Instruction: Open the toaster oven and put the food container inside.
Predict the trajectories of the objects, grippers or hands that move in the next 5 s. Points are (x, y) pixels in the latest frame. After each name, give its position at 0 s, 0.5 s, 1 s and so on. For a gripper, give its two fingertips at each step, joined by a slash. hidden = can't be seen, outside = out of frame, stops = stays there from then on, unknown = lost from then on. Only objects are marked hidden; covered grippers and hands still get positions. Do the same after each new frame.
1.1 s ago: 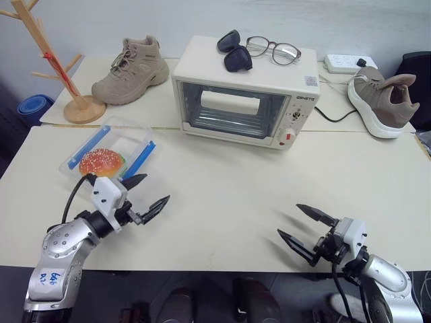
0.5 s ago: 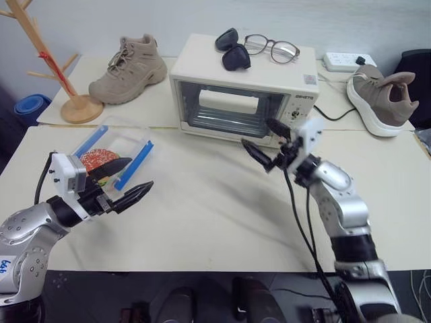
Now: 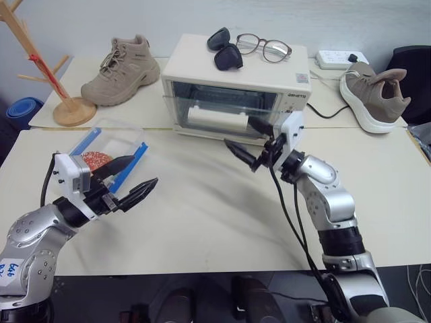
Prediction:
glass toaster oven door with white handle: (220, 119) (216, 137) (217, 146) (219, 159) (216, 162) (222, 162) (215, 162) (218, 162) stops
clear food container with blue latches: (102, 157) (102, 157) (102, 158) (105, 157) (104, 158) (113, 156) (103, 159) (106, 164) (159, 159) (210, 151) (217, 149)
toy sesame hamburger: (95, 168) (95, 169) (95, 169) (98, 167) (97, 169) (106, 165) (95, 171) (92, 173) (141, 162) (191, 149) (197, 144)
left gripper: (135, 156)/(158, 178) (141, 91)/(150, 97) (169, 124)/(173, 128) (183, 155)/(187, 160) (75, 184)/(101, 190) (32, 189)/(55, 181) (70, 169)/(73, 173) (65, 161)/(67, 164) (121, 137)/(122, 141) (180, 113)/(181, 117) (180, 129)/(180, 133)
right gripper: (246, 118)/(224, 139) (242, 144)/(221, 169) (263, 153)/(243, 179) (291, 165)/(272, 193) (273, 164)/(261, 200) (259, 164)/(250, 205) (262, 162)/(249, 200) (271, 160)/(256, 196) (283, 168)/(266, 201) (290, 175)/(270, 205) (270, 177)/(256, 196)

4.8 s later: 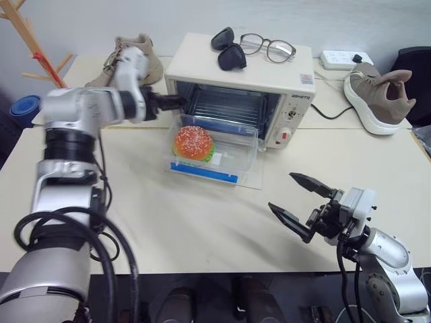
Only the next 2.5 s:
glass toaster oven door with white handle: (215, 161) (224, 161) (221, 160) (215, 159) (220, 161) (213, 153)
clear food container with blue latches: (213, 149) (222, 148) (227, 127) (227, 110) (230, 110) (225, 111)
toy sesame hamburger: (194, 145) (202, 143) (209, 122) (212, 104) (215, 104) (209, 105)
left gripper: (185, 98)/(185, 103) (171, 175)/(172, 178) (182, 145)/(184, 148) (189, 120)/(192, 123) (130, 159)/(143, 182) (142, 145)/(157, 172)
right gripper: (289, 174)/(268, 203) (241, 182)/(238, 186) (240, 152)/(237, 156) (231, 131)/(229, 134) (283, 171)/(281, 174) (252, 169)/(251, 172)

